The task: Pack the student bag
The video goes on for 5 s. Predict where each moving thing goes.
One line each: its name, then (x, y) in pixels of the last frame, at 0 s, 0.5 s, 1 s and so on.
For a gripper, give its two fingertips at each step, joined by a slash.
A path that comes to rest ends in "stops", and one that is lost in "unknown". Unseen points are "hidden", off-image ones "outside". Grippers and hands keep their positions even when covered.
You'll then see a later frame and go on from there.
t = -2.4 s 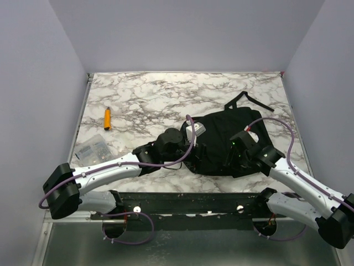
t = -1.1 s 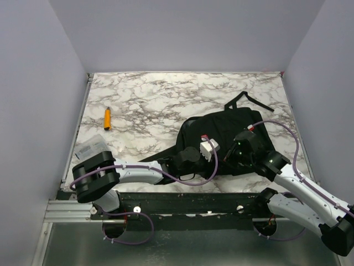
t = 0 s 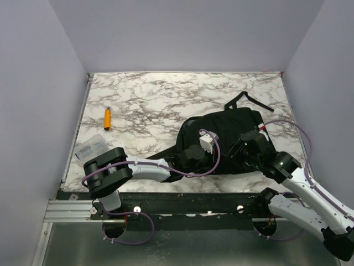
black backpack: (225, 141) (225, 141) (225, 141) (227, 140) (233, 131) (238, 126) (241, 128) (241, 127) (242, 126) (245, 128) (248, 129)
robot's left gripper: (224, 161)/(224, 161) (224, 161)/(224, 161) (223, 163)/(223, 163) (213, 160)/(213, 160) (200, 146)/(200, 146) (213, 145)/(213, 145) (221, 155)/(221, 155) (208, 132)/(208, 132) (217, 143)/(217, 143) (232, 152)/(232, 152) (233, 153)/(233, 153)
robot's right gripper: (223, 151)/(230, 158) (233, 159)/(246, 171) (232, 162)/(239, 170) (236, 166)/(236, 166) (249, 151)/(249, 151) (237, 144)/(246, 153) (237, 156)/(238, 156) (252, 144)/(252, 144) (249, 136)/(261, 148) (239, 149)/(248, 165) (245, 157)/(246, 158)

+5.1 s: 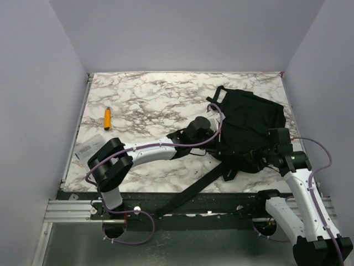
black backpack: (249, 130) (250, 127) (251, 127) (253, 129) (254, 130) (255, 132) (256, 134) stops
robot's left gripper: (233, 153)/(233, 153) (219, 133)/(219, 133) (219, 129)/(219, 129) (229, 131)/(229, 131) (221, 131)/(221, 131) (237, 142)/(237, 142) (237, 144)/(237, 144) (235, 146)/(235, 146) (221, 132)/(221, 132) (209, 124)/(217, 123) (175, 101)/(186, 110)
robot's right gripper: (246, 156)/(246, 156) (256, 142)/(256, 142) (268, 140)/(268, 140) (275, 147)/(275, 147) (279, 142)/(279, 142) (258, 140)/(273, 151) (244, 150)/(254, 164) (254, 161)/(254, 161) (256, 156)/(256, 156) (259, 127)/(275, 141) (280, 111)/(303, 120)

